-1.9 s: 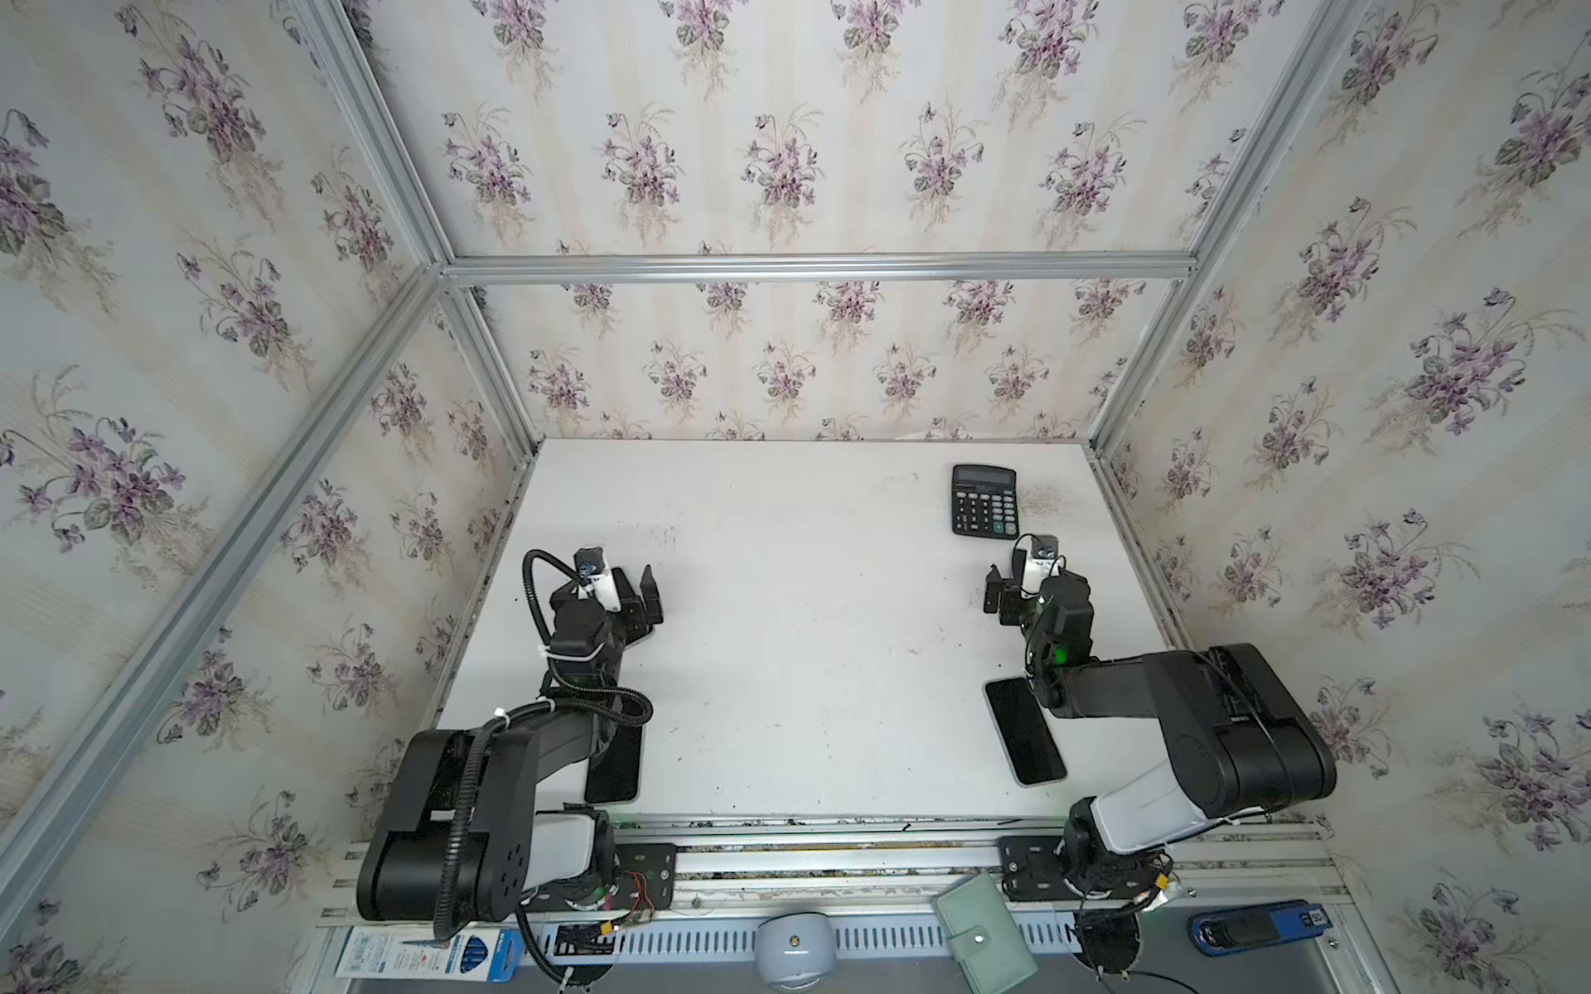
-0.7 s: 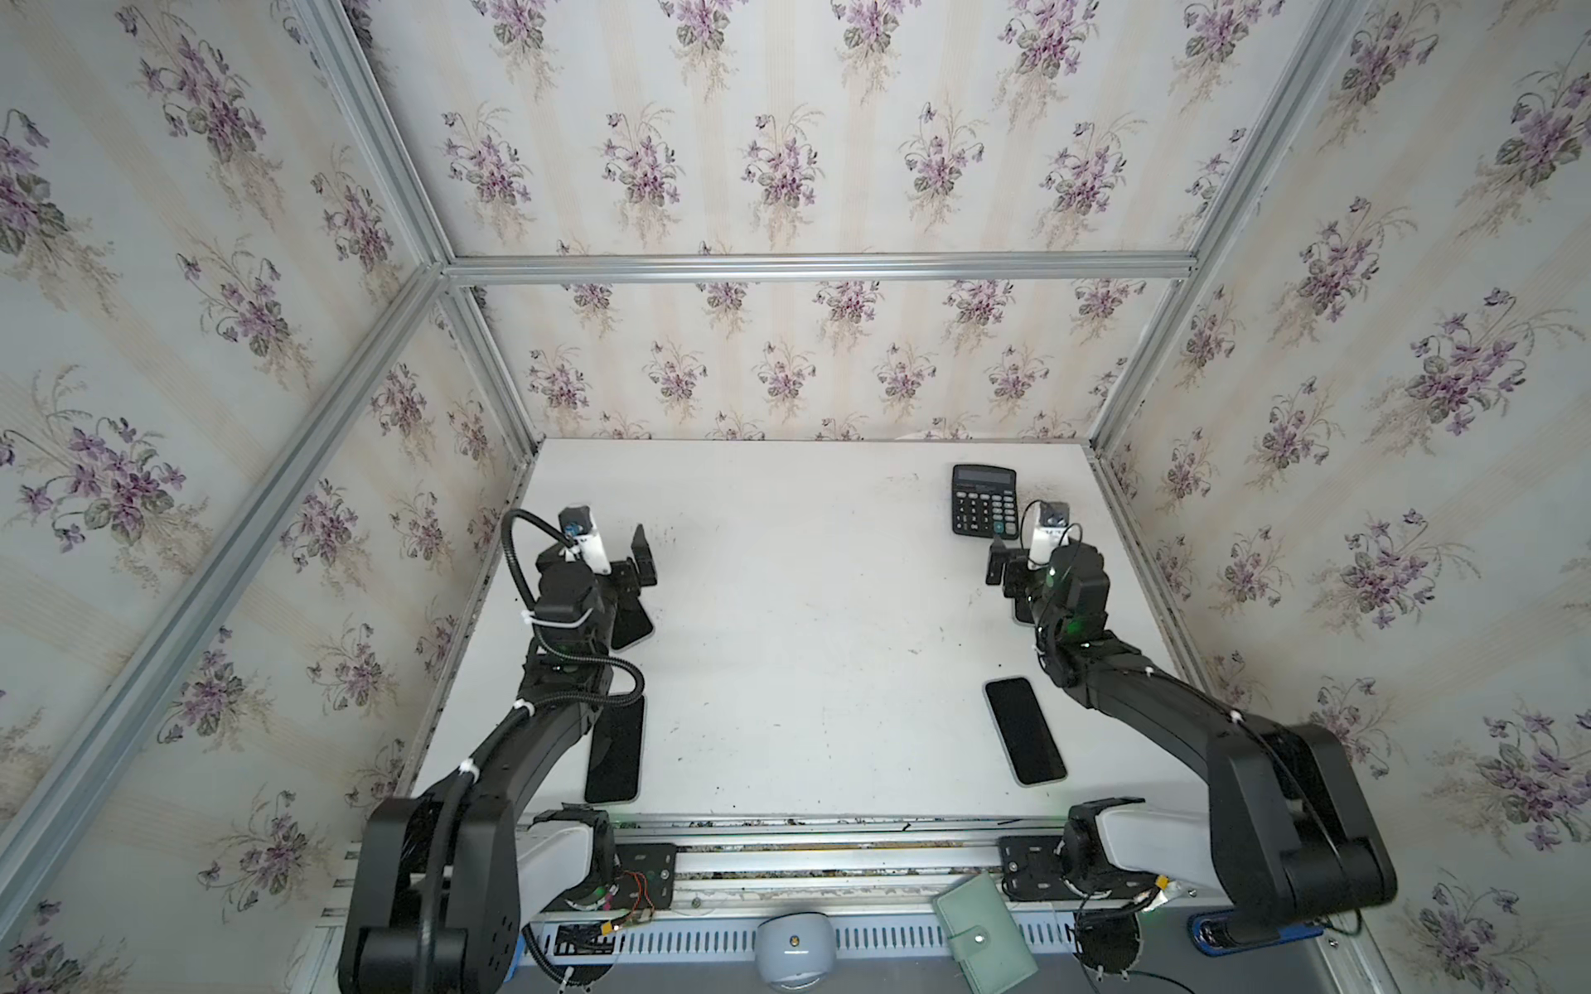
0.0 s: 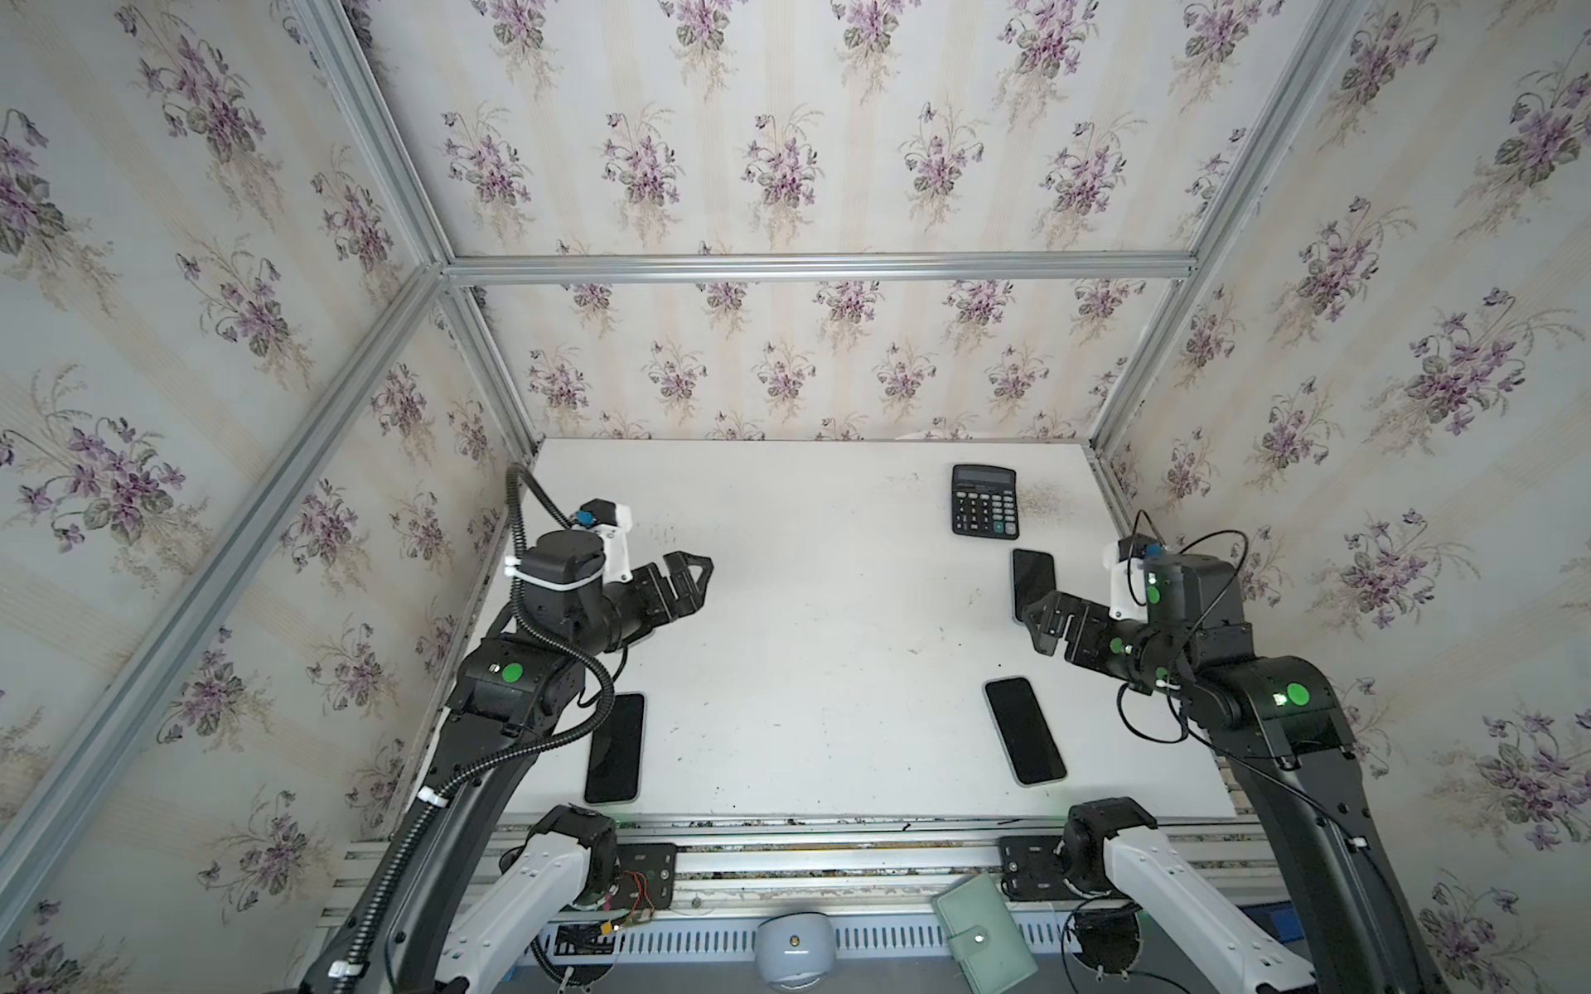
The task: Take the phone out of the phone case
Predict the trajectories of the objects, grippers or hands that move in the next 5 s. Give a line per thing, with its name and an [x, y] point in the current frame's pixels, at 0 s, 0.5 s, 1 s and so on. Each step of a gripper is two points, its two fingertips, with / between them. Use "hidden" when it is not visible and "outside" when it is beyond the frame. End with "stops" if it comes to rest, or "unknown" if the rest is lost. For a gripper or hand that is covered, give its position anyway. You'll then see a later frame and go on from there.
black phone in light blue case: [1024, 731] [1024, 731] [1024, 731] [1019, 725] [1007, 721] [1007, 721] [1007, 721] [1007, 721] [996, 690] [943, 640] [896, 614]
robot's left gripper: [653, 582]/[709, 563] [725, 649]/[785, 645] [739, 649]/[802, 650] [738, 650]/[800, 651] [741, 646]/[805, 650] [746, 637]/[810, 641] [745, 629]/[808, 634] [747, 623]/[810, 628] [767, 610]/[827, 611] [792, 588]/[849, 583] [804, 584]/[857, 574]
robot's right gripper: [1026, 611]/[1092, 633] [1028, 728]/[1095, 772] [1025, 719]/[1084, 769] [1007, 721]/[1062, 767] [981, 711]/[1033, 752] [978, 730]/[1041, 756] [978, 735]/[1038, 760] [981, 736]/[1032, 758] [972, 704]/[1018, 727] [921, 662]/[967, 668] [872, 642]/[917, 635]

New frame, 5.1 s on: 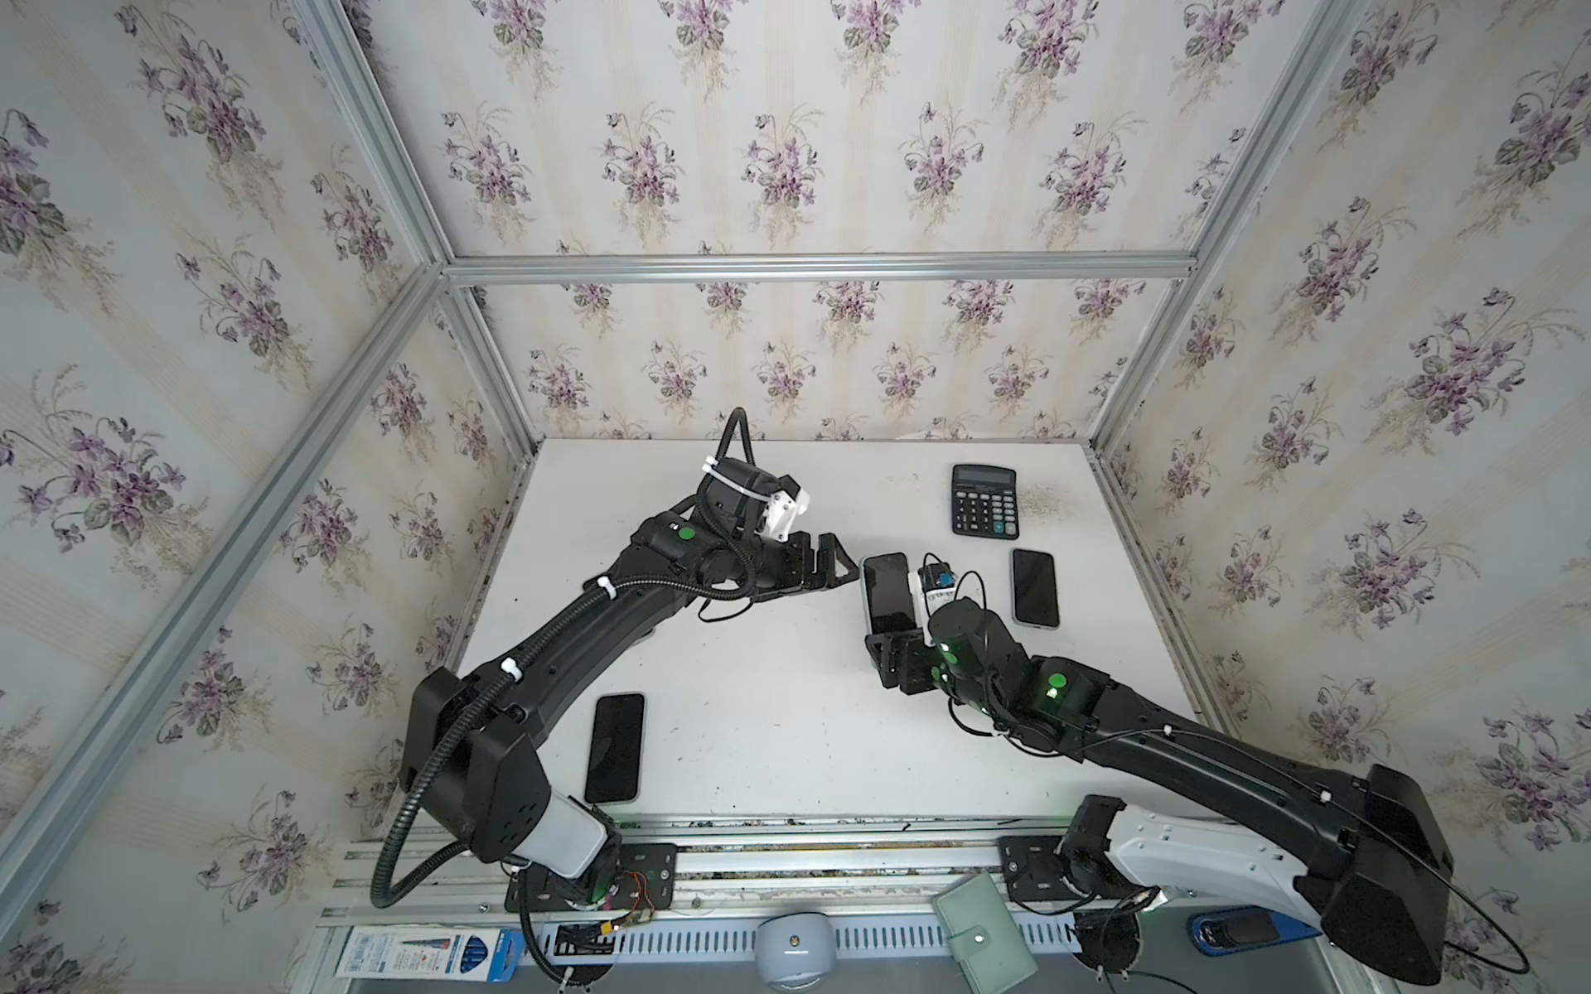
black phone in light blue case: [890, 611] [883, 611] [876, 614] [868, 611] [793, 509] [773, 455] [771, 454] [769, 452] [769, 452] [772, 450] [777, 442]
robot's left gripper: [806, 585]/[858, 575] [832, 582]/[865, 574] [848, 583]/[860, 580] [843, 574]/[848, 573] [759, 487]/[763, 485] [725, 449]/[726, 444] [722, 450]/[722, 445] [724, 453]/[723, 448] [724, 455]/[724, 449] [725, 453]/[724, 448] [729, 440]/[729, 434]
robot's right gripper: [869, 641]/[915, 634] [861, 642]/[906, 633] [854, 649]/[898, 638] [851, 644]/[895, 633] [831, 595]/[882, 587] [781, 539]/[816, 549] [810, 500]/[821, 515] [807, 485]/[810, 495] [805, 488]/[806, 493] [808, 492]/[809, 495] [823, 520]/[824, 520]

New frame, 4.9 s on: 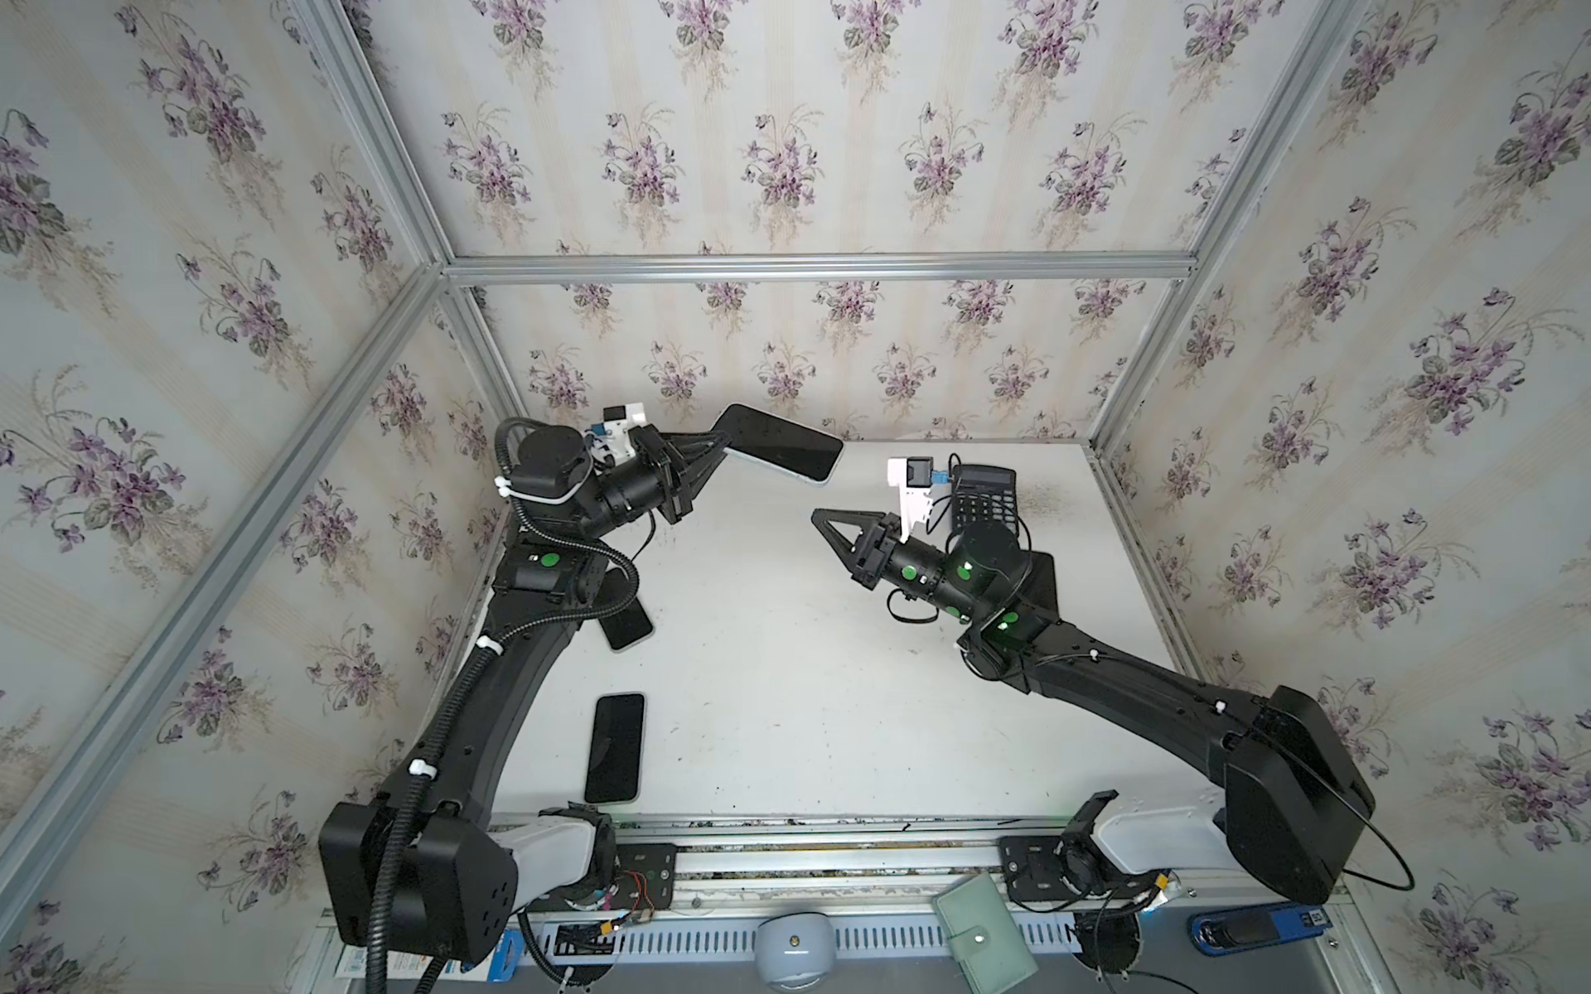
robot's left gripper: [729, 443]/[728, 437] [732, 427]/[731, 422] [737, 433]/[737, 428] [737, 437]/[737, 432] [737, 440]/[737, 435] [738, 437]/[738, 432] [744, 430]/[744, 425] stops
robot's right gripper: [814, 515]/[817, 513] [876, 489]/[894, 482] [825, 486]/[825, 487] [826, 480]/[824, 483] [824, 482]/[823, 484] [821, 488]/[820, 490] [820, 496]/[822, 493] [826, 502]/[836, 495] [850, 499]/[873, 483] [847, 475]/[862, 469] [848, 480]/[858, 473]

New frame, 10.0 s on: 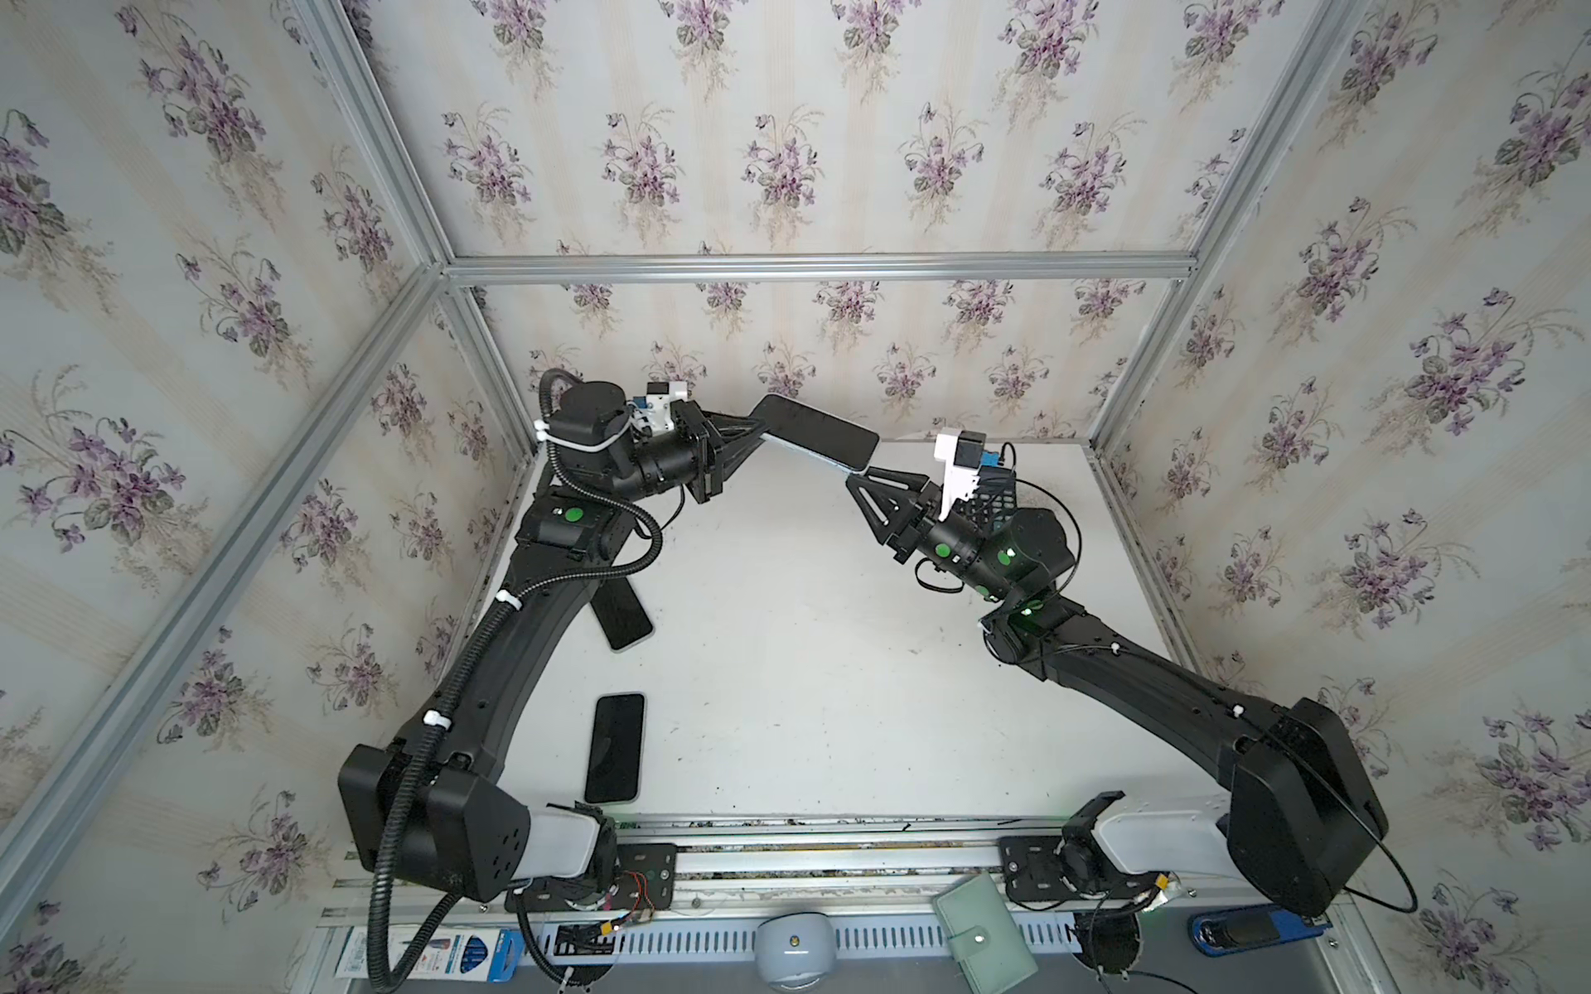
black phone in light blue case: [813, 435] [813, 430] [821, 432] [821, 426] [820, 417] [832, 415] [829, 413] [828, 414] [828, 414] [827, 407] [826, 397]
robot's right gripper: [851, 479]/[860, 470] [865, 480]/[884, 462] [867, 476]/[881, 463] [869, 466]/[881, 458] [866, 457]/[875, 452] [859, 458]/[867, 460] [872, 469]/[873, 465] [880, 448]/[880, 449] [885, 443]/[882, 446] [883, 439]/[878, 443] [859, 456]/[858, 461]

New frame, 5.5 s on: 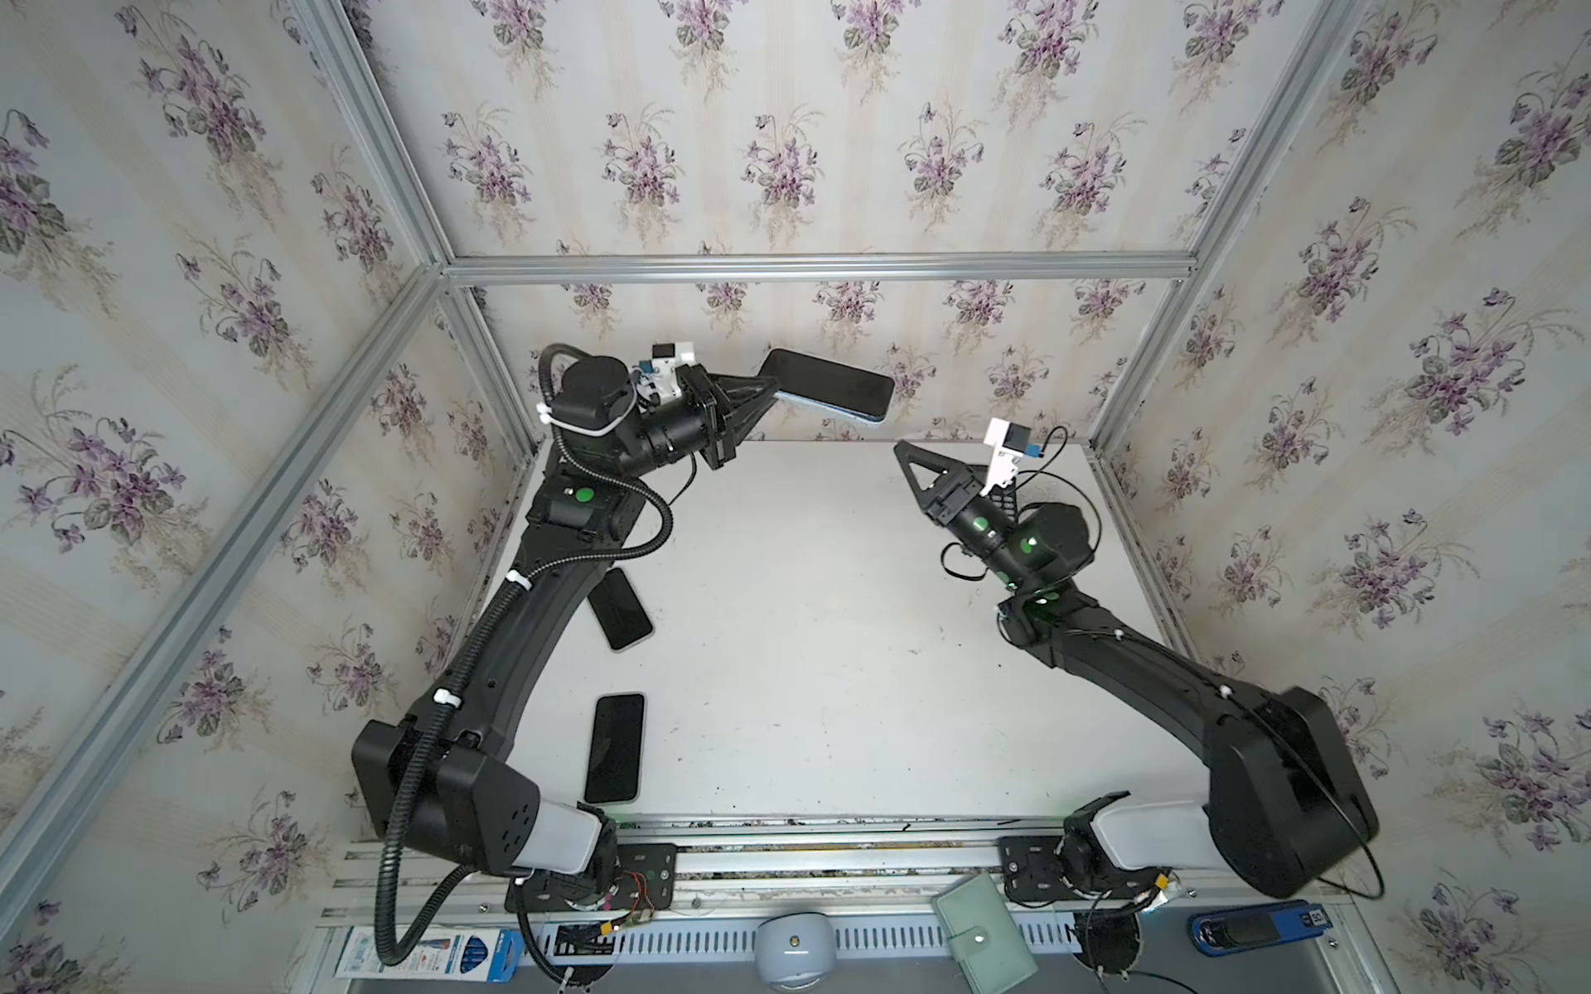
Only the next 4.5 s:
black phone in light blue case: [825, 388] [827, 461] [826, 522] [821, 536] [828, 545] [828, 553] [828, 564] [828, 574] [831, 567] [833, 545]
robot's left gripper: [778, 389]/[778, 383] [779, 436]/[782, 437] [789, 504]/[791, 509] [788, 513]/[791, 519] [793, 522]/[796, 528] [794, 528]/[797, 534] [795, 535]/[797, 542] [803, 539]/[805, 546] [823, 518]/[824, 523] [826, 506]/[828, 510]
robot's right gripper: [895, 448]/[898, 457] [911, 538]/[939, 503] [900, 574]/[903, 530] [884, 591]/[882, 557] [875, 593]/[873, 568] [871, 603]/[867, 585] [864, 621]/[862, 613] [859, 625]/[857, 617] [849, 623]/[846, 614] [846, 626]/[843, 599]

